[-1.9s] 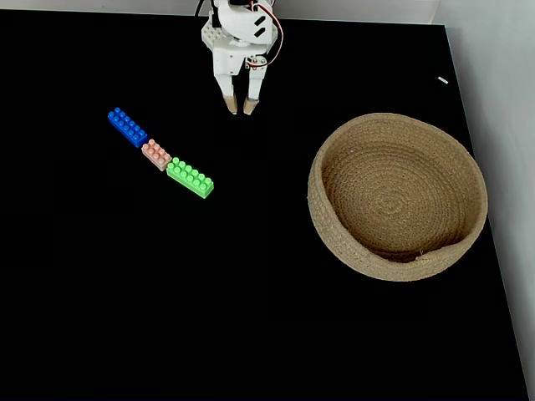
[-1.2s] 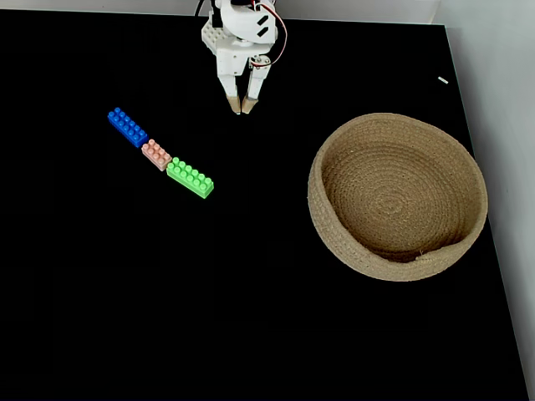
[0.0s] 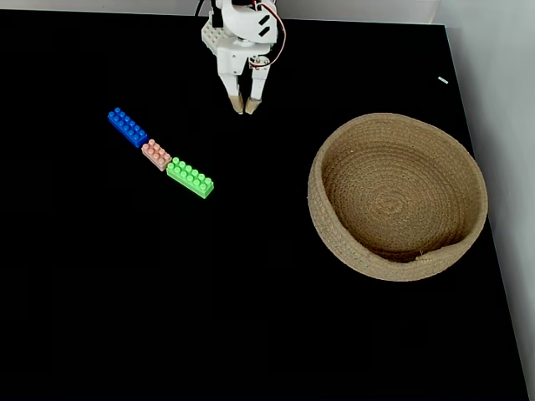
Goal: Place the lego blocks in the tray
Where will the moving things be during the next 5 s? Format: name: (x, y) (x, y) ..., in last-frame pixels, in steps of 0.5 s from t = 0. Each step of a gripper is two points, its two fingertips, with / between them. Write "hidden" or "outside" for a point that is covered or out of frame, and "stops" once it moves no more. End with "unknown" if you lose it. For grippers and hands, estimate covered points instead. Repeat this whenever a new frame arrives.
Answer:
green lego block: (190, 177) (190, 177) (190, 177) (190, 177) (190, 177) (190, 177) (190, 177) (190, 177) (193, 172) (196, 167) (266, 159)
white robot gripper: (241, 114)/(248, 114) (225, 110)/(240, 120) (210, 106)/(232, 127) (194, 101)/(204, 132) (192, 104)/(187, 142) (184, 119)/(171, 158) (184, 132)/(168, 173) (187, 145)/(169, 188) (190, 153)/(178, 185) (193, 162)/(186, 181) (259, 160)/(268, 169)

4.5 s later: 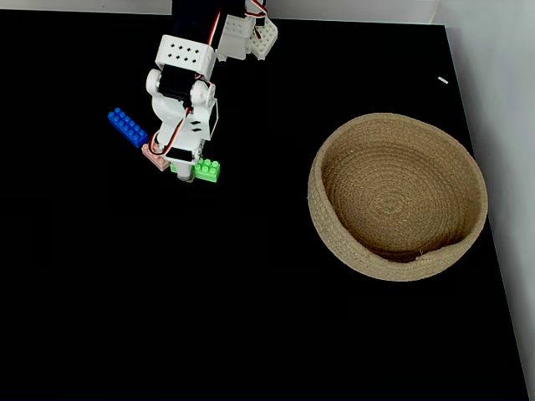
green lego block: (196, 167) (266, 159) (336, 151) (409, 210) (419, 216) (425, 220) stops
pink lego block: (156, 155) (155, 154) (154, 153) (154, 153) (154, 153) (154, 153) (154, 153) (154, 153) (160, 146) (244, 154) (329, 161)
white robot gripper: (193, 162)/(186, 181) (259, 160)/(268, 169) (326, 158)/(349, 157) (364, 158)/(429, 136) (233, 136)/(249, 153) (155, 125)/(137, 163) (156, 127)/(128, 165) (164, 133)/(139, 169) (166, 140)/(154, 160) (244, 150)/(246, 166) (321, 160)/(339, 171)

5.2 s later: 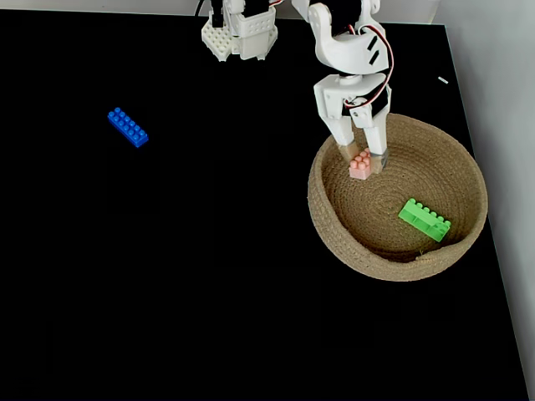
pink lego block: (363, 164) (371, 197) (379, 231) (382, 244) stops
blue lego block: (128, 127) (128, 127) (128, 127) (128, 127) (131, 124) (140, 118) (190, 144) (379, 150) (383, 170) (388, 190) (392, 210)
white robot gripper: (352, 164)/(376, 173) (261, 142)/(261, 164) (169, 120)/(146, 154) (137, 109)/(103, 146) (147, 112)/(122, 141) (148, 114)/(133, 134) (197, 134)/(191, 158) (368, 147)/(393, 157) (322, 139)/(341, 145) (276, 130)/(289, 133) (231, 122)/(237, 121)

